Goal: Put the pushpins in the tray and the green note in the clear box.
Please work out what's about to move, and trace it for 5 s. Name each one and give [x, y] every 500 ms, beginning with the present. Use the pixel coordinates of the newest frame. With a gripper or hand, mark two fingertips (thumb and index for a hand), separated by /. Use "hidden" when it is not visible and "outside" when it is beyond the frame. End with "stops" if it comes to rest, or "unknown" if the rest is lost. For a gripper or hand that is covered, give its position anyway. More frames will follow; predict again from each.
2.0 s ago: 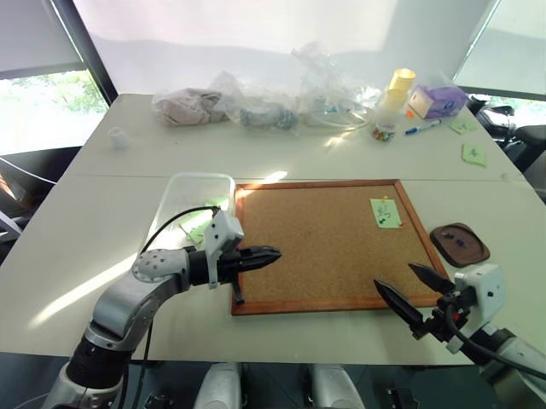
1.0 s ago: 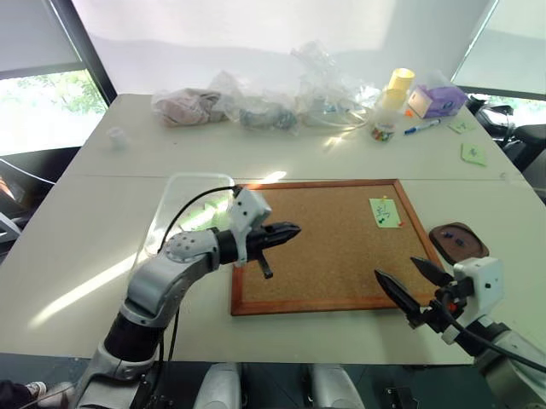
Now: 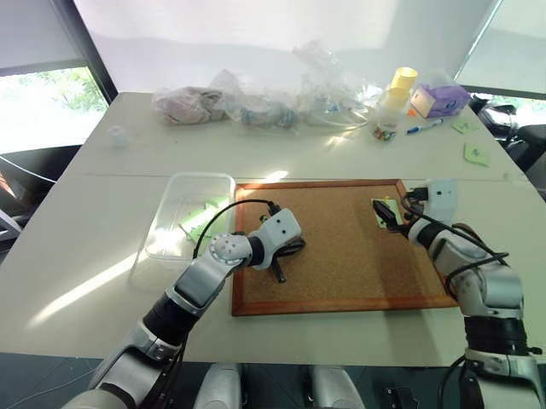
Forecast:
yellow pushpin: [386, 199] [385, 198] [382, 198] hidden hidden hidden hidden hidden hidden hidden [475, 241]
right gripper: [373, 200]/[408, 194] [375, 197]/[397, 194] [381, 197]/[385, 196] [382, 197]/[385, 195] [405, 199]/[408, 198] [442, 206]/[445, 204] [444, 217]/[455, 216] [445, 227]/[464, 227] [429, 227]/[460, 226] [394, 220]/[430, 216] [392, 223]/[414, 222]

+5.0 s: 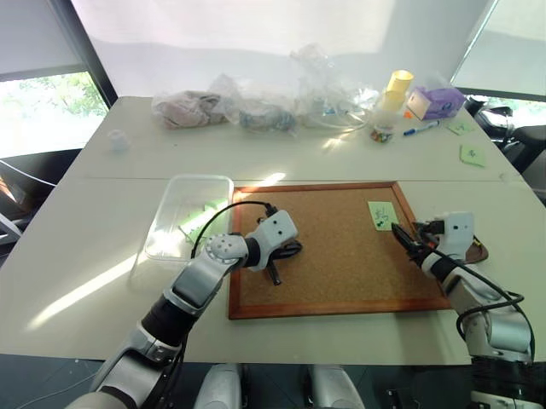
red pushpin: [401, 227] hidden hidden hidden hidden hidden [470, 238] hidden [473, 238] stops
right gripper: [392, 223]/[414, 222] [398, 222]/[401, 222] [401, 220]/[405, 219] [418, 213]/[422, 212] [438, 217]/[441, 216] [458, 232]/[465, 230] [444, 232]/[471, 232] [394, 222]/[427, 218] [373, 224]/[394, 220] [380, 223]/[384, 221] [383, 219]/[386, 217]
person's hand: outside outside outside [524, 144]/[529, 129] [521, 141]/[503, 136] [513, 144]/[498, 136] [516, 142]/[505, 133] [514, 139]/[507, 129] [521, 139]/[509, 130] [528, 143]/[507, 135] [514, 143]/[500, 141]

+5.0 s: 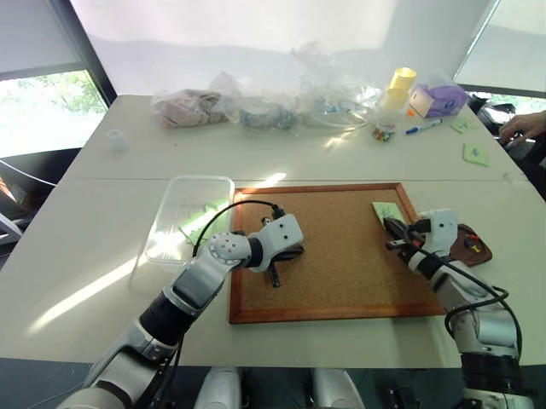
green note: [390, 216] [400, 204] [399, 193] [394, 188] [382, 196] [368, 204] [362, 214] [358, 209] [368, 228] [369, 226] [359, 209]
left gripper: [305, 251]/[303, 248] [303, 252]/[301, 249] [368, 198]/[366, 195] [361, 190]/[361, 186] [369, 188]/[369, 185] [367, 192]/[368, 189] [365, 199]/[366, 196] [363, 192]/[362, 189] [376, 209]/[375, 206] [378, 208]/[376, 205] [367, 190]/[366, 188]
right gripper: [383, 219]/[386, 217] [393, 210]/[397, 209] [391, 200]/[394, 198] [384, 198]/[389, 195] [373, 205]/[377, 202] [364, 207]/[368, 205] [378, 201]/[382, 198] [439, 203]/[443, 201] [469, 238]/[473, 236] [450, 238]/[475, 238] [462, 230]/[486, 236]
person's hand: [514, 143]/[500, 141] [507, 147]/[494, 139] [521, 158]/[509, 147] [533, 173]/[518, 158] [534, 176]/[520, 162] outside outside outside outside outside outside

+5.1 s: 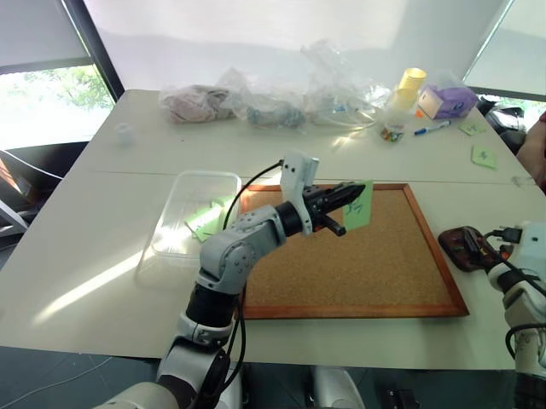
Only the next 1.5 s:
green note: [357, 205] [295, 179] [222, 181] [214, 208]
left gripper: [365, 187]/[363, 184] [300, 163]/[298, 160] [226, 161]/[221, 163] [222, 176]/[213, 187]
right gripper: [464, 228]/[488, 235] [417, 222]/[451, 222] [338, 234]/[366, 212] [329, 245]/[355, 220]

